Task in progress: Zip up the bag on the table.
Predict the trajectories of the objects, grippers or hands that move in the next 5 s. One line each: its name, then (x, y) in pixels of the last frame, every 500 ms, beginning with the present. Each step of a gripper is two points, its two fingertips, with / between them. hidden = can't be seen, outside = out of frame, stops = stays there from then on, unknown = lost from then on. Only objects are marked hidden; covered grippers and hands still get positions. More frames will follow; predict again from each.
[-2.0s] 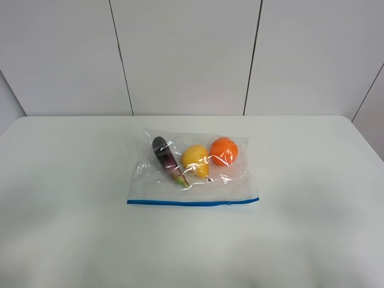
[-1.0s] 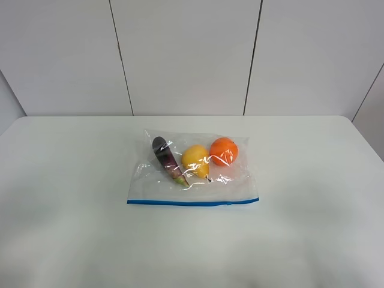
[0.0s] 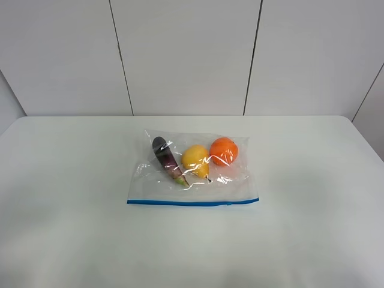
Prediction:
right gripper: outside outside (326, 175)/(355, 185) (303, 179)/(344, 189) (279, 182)/(315, 195) (252, 180)/(280, 195) (243, 188)/(267, 208) (238, 188)/(257, 209) (238, 189)/(256, 208) (233, 187)/(249, 205) (232, 188)/(244, 202)

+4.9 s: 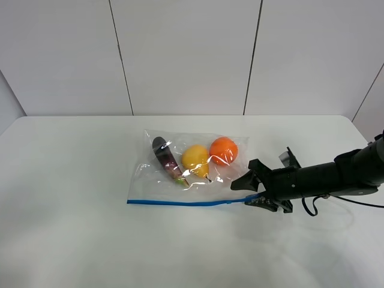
clear blue-zipper bag of produce: (194, 170) (193, 169) (192, 168) (189, 162) (187, 157) (187, 155) (187, 156) (187, 156) stops
right gripper: (231, 187)/(245, 202) (239, 193)/(243, 198) (236, 192)/(238, 195) (227, 173)/(228, 176) (225, 161)/(226, 165) (224, 158)/(226, 161) (224, 159)/(226, 162) (224, 160)/(226, 164) (224, 162)/(226, 165) (224, 163)/(226, 167) (225, 166)/(226, 170)

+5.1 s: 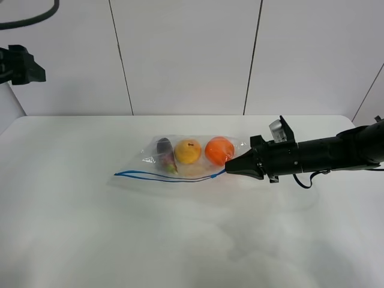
left gripper: (45, 77)/(43, 73) (90, 86)/(87, 82) (140, 109)/(136, 105) (195, 143)/(189, 138) (208, 170)/(200, 156) (214, 181)/(207, 167) (227, 201)/(231, 186) (227, 212)/(232, 195) (224, 216)/(230, 197) (222, 209)/(226, 191) (220, 193)/(223, 186)

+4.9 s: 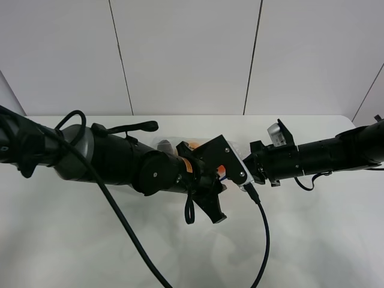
clear blue-zipper bag of produce: (187, 162) (187, 162) (187, 162) (187, 163) (187, 163) (187, 161) (187, 158) (188, 155) (190, 153) stops
left gripper: (220, 195)/(223, 187) (220, 187)/(221, 184) (220, 186)/(221, 184) (216, 184)/(217, 182) (207, 180)/(208, 178) (195, 174)/(196, 171) (183, 167)/(184, 165) (167, 160)/(169, 158) (155, 157)/(157, 154) (146, 154)/(147, 151) (140, 153)/(141, 150)

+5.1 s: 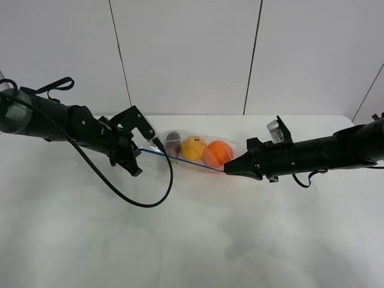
left gripper: (139, 153)/(140, 150) (138, 157)/(139, 151) (138, 160)/(139, 151) (137, 164)/(139, 152) (137, 163)/(139, 152) (109, 159)/(113, 150) (92, 165)/(96, 152) (77, 171)/(80, 154) (40, 132)/(43, 120) (5, 95)/(7, 88) outside
right gripper: (224, 169)/(225, 173) (225, 171)/(226, 174) (225, 172)/(227, 176) (226, 173)/(228, 177) (226, 173)/(228, 177) stops

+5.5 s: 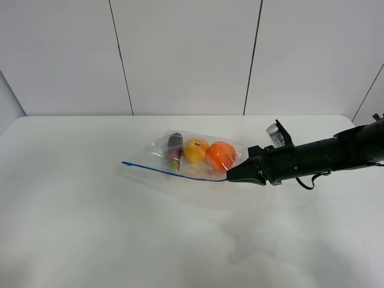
clear blue-zipper bag of produce: (191, 157) (191, 157) (191, 157) (191, 157) (191, 157) (191, 157) (192, 156) (194, 158) (197, 162) (199, 167) (202, 172)
right gripper: (227, 176)/(229, 180) (227, 176)/(229, 180) (227, 176)/(229, 180) (227, 176)/(229, 180) (226, 176)/(229, 181) (226, 176)/(230, 182) (221, 171)/(235, 181) (222, 170)/(240, 181) (233, 174)/(252, 182) (254, 176)/(268, 183) (274, 178)/(284, 184)

